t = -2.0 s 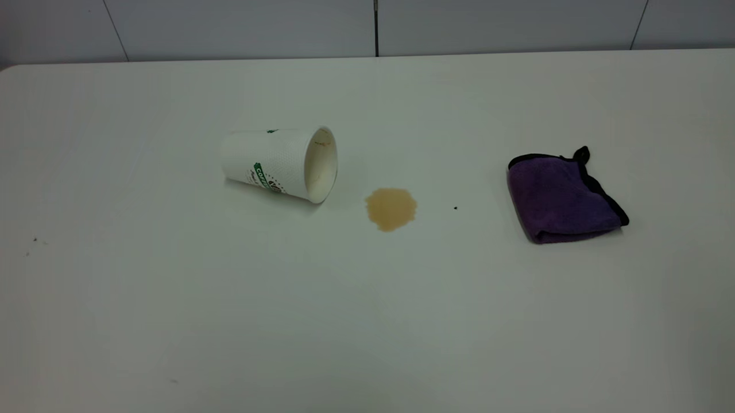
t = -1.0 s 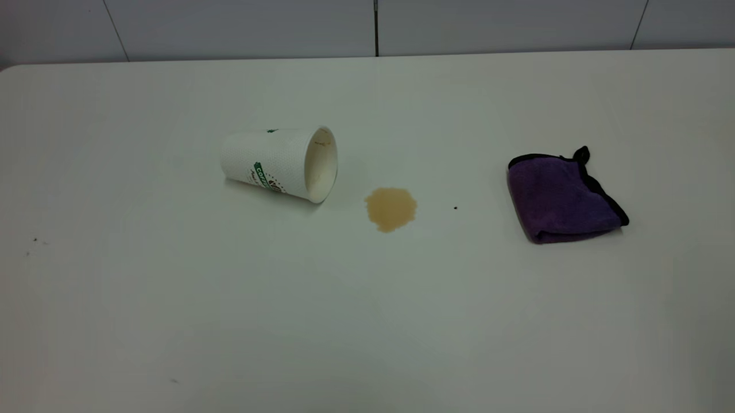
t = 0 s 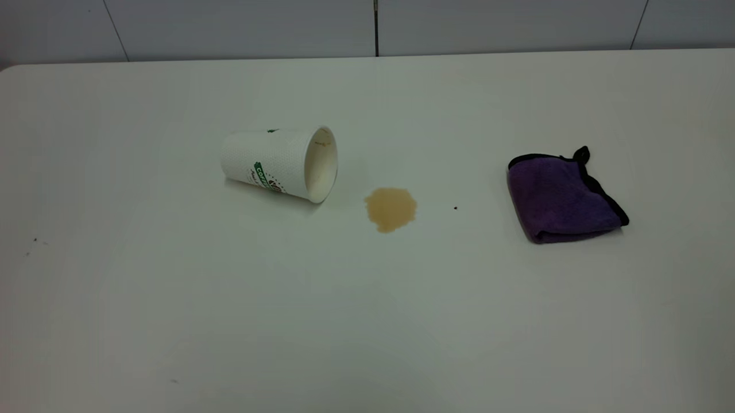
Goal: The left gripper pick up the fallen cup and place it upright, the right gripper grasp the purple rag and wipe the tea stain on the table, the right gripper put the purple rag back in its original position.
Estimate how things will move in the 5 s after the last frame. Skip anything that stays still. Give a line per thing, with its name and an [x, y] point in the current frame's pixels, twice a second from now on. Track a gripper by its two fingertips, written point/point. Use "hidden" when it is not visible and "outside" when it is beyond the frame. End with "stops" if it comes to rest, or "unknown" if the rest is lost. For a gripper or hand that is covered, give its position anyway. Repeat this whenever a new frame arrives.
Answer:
white paper cup: [280, 164] [280, 164] [280, 164] [280, 164] [280, 164] [280, 164] [280, 164] [278, 160] [269, 142] [260, 123] [259, 122]
robot's left gripper: outside outside [205, 100]/[254, 122] [278, 88]/[324, 116] [285, 77]/[331, 104] [298, 95]/[343, 118] [299, 114]/[341, 139] [276, 130]/[315, 155] [253, 129]/[255, 131] [233, 85]/[233, 85] [232, 119]/[232, 119]

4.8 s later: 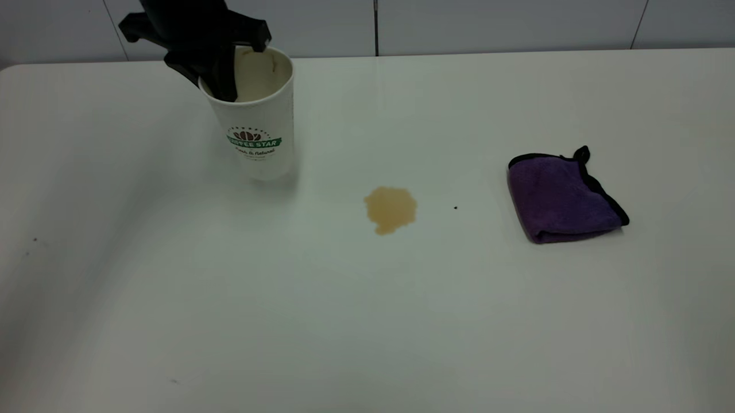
white paper cup: [255, 112] [265, 135] [264, 145] stops
robot's left gripper: [230, 105]/[230, 105] [247, 127]/[247, 127] [245, 134]/[245, 134] [241, 141]/[250, 142] [240, 74]/[275, 78] outside outside outside outside outside outside

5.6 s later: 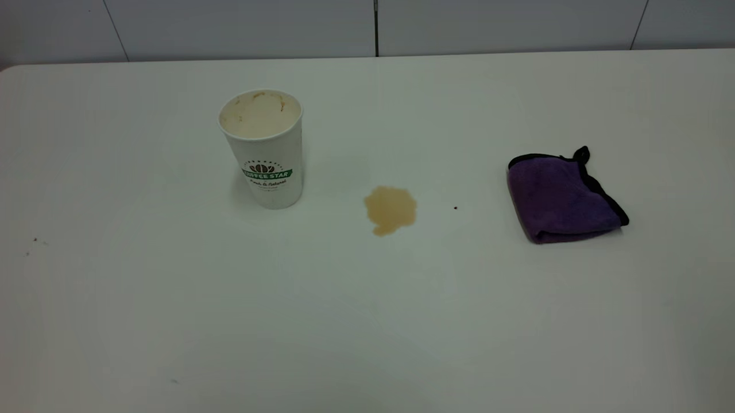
purple rag with black trim: [563, 198] [563, 198] [563, 198] [563, 198] [563, 198] [562, 199] [561, 201] [544, 203] [460, 206] [381, 225] [387, 231]
robot's right gripper: outside outside outside outside [648, 114]/[687, 99] [568, 168]/[601, 151] [550, 185]/[580, 169] [527, 186]/[531, 184] [415, 178]/[418, 177] [351, 213]/[353, 212] [324, 255]/[326, 253]

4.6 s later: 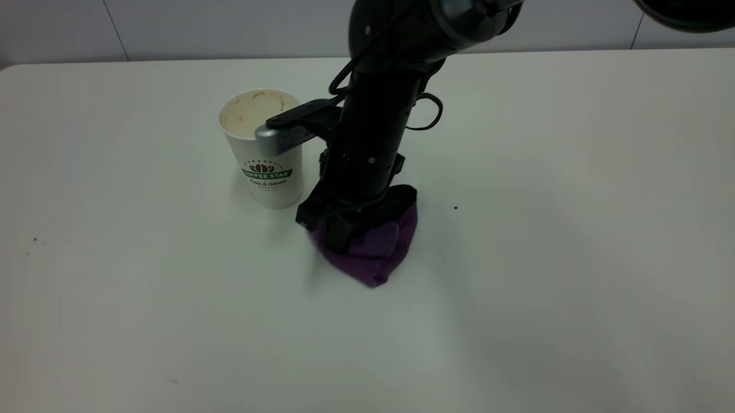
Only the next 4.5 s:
purple rag with black trim: [366, 235] [392, 230] [477, 197] [584, 178] [560, 190] stops
robot's right gripper: [336, 231]/[338, 230] [345, 242]/[347, 240] [486, 177]/[488, 176] [596, 170]/[599, 169] [537, 177]/[551, 172] [528, 16]/[559, 15] outside outside outside outside

